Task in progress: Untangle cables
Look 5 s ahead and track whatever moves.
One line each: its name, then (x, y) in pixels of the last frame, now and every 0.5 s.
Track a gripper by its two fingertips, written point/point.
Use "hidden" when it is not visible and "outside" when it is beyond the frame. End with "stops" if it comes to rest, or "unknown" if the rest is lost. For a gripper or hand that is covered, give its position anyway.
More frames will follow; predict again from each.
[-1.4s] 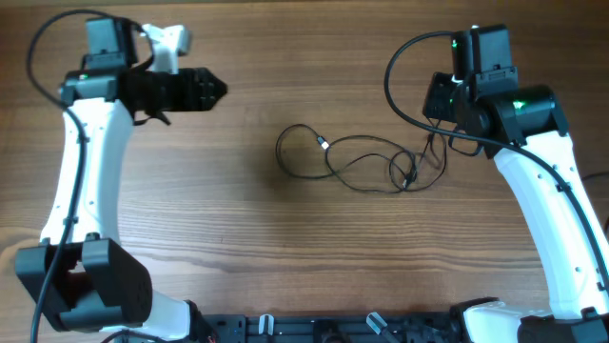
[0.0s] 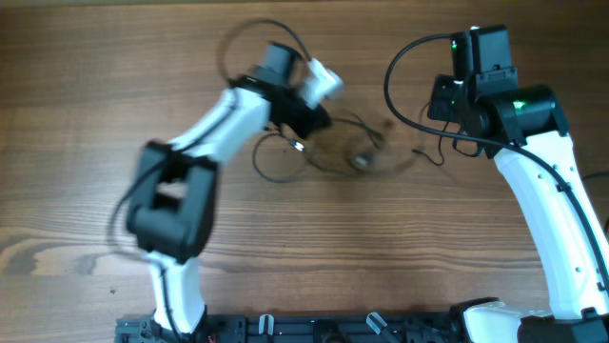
black cable with silver USB plug: (319, 151) (294, 143) (269, 135) (244, 127) (251, 130) (258, 135) (273, 125) (267, 119) (217, 135) (246, 151) (251, 154)
thin black cable with small plugs: (404, 145) (380, 145) (356, 145) (331, 145) (330, 144) (329, 143) (394, 139) (501, 152) (524, 166) (498, 151) (525, 132)
robot's left gripper: (333, 125)/(333, 125) (190, 74)/(191, 74) (233, 78)/(233, 78) (242, 84)/(242, 84) (251, 96)/(251, 96) (248, 95)/(248, 95) (248, 94)/(248, 94) (172, 71)/(173, 71) (143, 85)/(143, 85) (283, 96)/(293, 100) (292, 104)/(313, 116)
robot's right gripper: (455, 95)/(456, 95) (549, 112)/(549, 112) (402, 97)/(447, 92) (305, 155)/(325, 128) (289, 147)/(305, 119) (294, 146)/(304, 131) (354, 87)/(354, 86) (579, 96)/(580, 96) (583, 102)/(583, 102) (505, 87)/(505, 87) outside

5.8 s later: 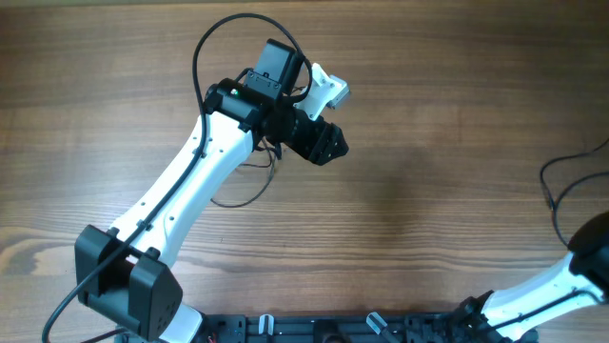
thin black cable with small plugs: (578, 170) (564, 174) (559, 173) (561, 168) (560, 168) (565, 167) (569, 165) stops
robot's left gripper: (326, 137)/(347, 152) (332, 142)/(353, 156) (336, 138)/(357, 153) (333, 140)/(356, 156) (334, 134)/(357, 151) (335, 131)/(358, 148) (332, 137)/(355, 154) (247, 91)/(288, 103) (138, 104)/(180, 94) (135, 108)/(175, 96) (135, 108)/(175, 96)
robot's right gripper: outside outside outside outside (540, 101)/(574, 138) (540, 114)/(568, 149) outside (451, 92)/(492, 110) (282, 128)/(324, 123) (247, 150)/(281, 132) (239, 181)/(259, 153)

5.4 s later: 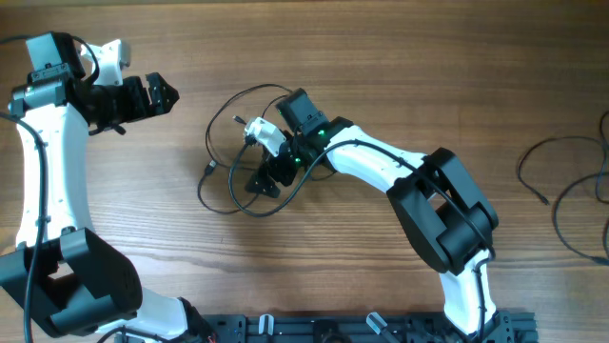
black cable with silver USB plug: (244, 150) (240, 153) (236, 158) (244, 155) (392, 100) (498, 77) (582, 59) (588, 69) (587, 96) hidden hidden
robot's left gripper: (138, 108)/(178, 96) (139, 107)/(179, 96) (139, 108)/(179, 96) (140, 108)/(179, 96) (148, 106)/(185, 94) (169, 110)/(205, 100) (235, 118)/(269, 117) (241, 119)/(275, 118) (243, 117)/(276, 118) (239, 89)/(273, 98) (198, 66)/(242, 65)
robot's right gripper: (247, 191)/(263, 160) (239, 186)/(253, 155) (246, 171)/(247, 170) (258, 151)/(258, 151) (403, 60)/(403, 60) outside outside outside outside outside (486, 33)/(546, 46)

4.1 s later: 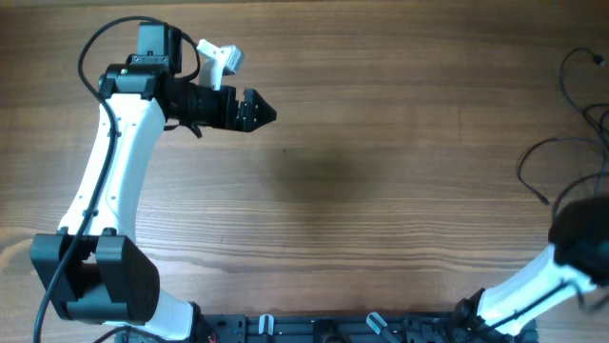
robot's left gripper: (242, 113)/(275, 116) (232, 75)/(267, 84) (195, 72)/(241, 70) (198, 58)/(251, 60) (194, 134)/(243, 132) (209, 120)/(256, 122) (209, 120)/(256, 122) (209, 142)/(255, 144) (209, 142)/(255, 144) (192, 148)/(240, 148) (174, 183)/(222, 181)
robot's right gripper: outside outside (456, 37)/(515, 41) (378, 66)/(429, 63) (387, 130)/(434, 130) (384, 121)/(430, 121) (383, 118)/(430, 118) (383, 118)/(430, 118) (385, 134)/(431, 133) stops

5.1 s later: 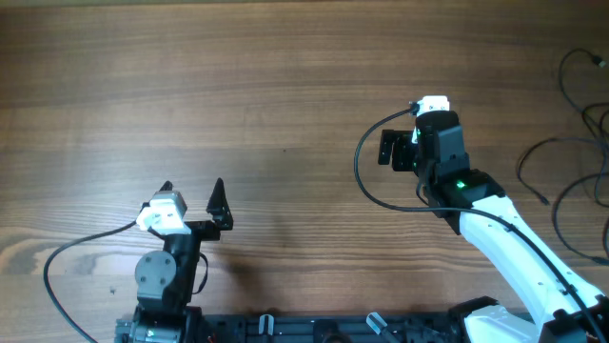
robot's left gripper: (172, 183)/(219, 181) (165, 184)/(213, 180) (157, 183)/(208, 181) stops
robot's right gripper: (385, 134)/(431, 134) (385, 134)/(431, 134) (385, 134)/(431, 134) (385, 134)/(431, 134) (418, 152)/(467, 150) (414, 185)/(463, 174) (426, 180)/(478, 171) stops

